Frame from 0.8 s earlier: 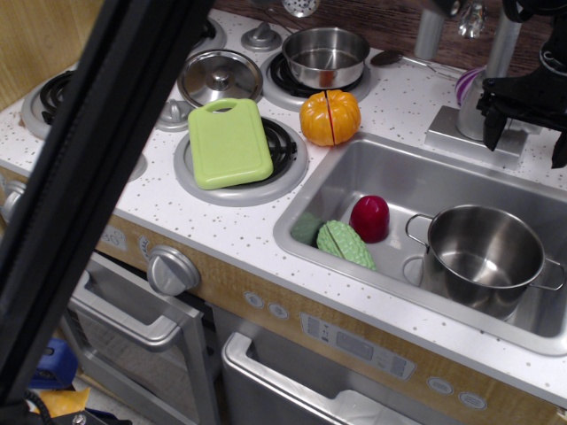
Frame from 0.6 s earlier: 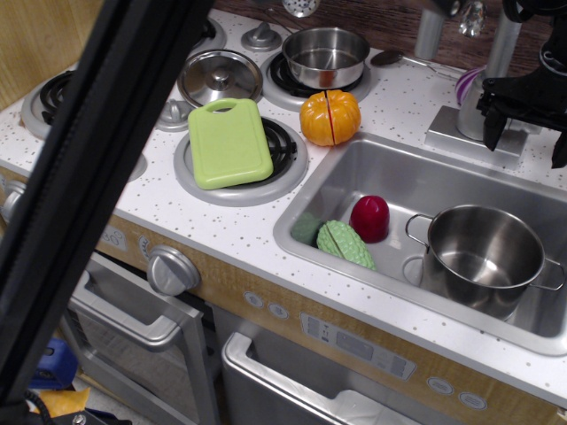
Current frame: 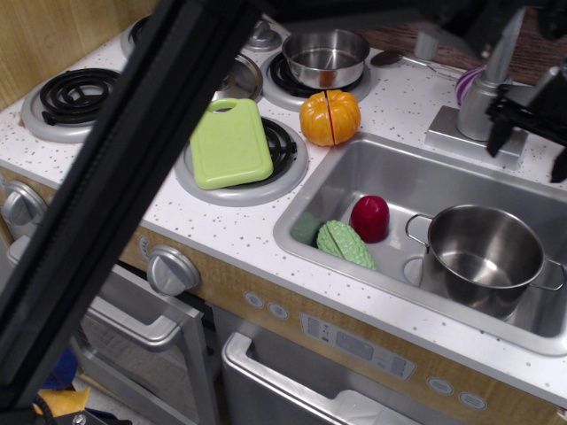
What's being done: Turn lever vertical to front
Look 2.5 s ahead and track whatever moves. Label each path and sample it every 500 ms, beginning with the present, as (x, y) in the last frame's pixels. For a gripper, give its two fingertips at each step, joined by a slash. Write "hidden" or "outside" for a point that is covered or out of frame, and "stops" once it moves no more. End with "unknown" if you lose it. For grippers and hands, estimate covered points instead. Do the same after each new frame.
black robot gripper: (492, 156)/(555, 182) (512, 148)/(565, 174) (516, 123)/(565, 146) (516, 100)/(565, 120) (524, 92)/(565, 106) (524, 105)/(558, 116)

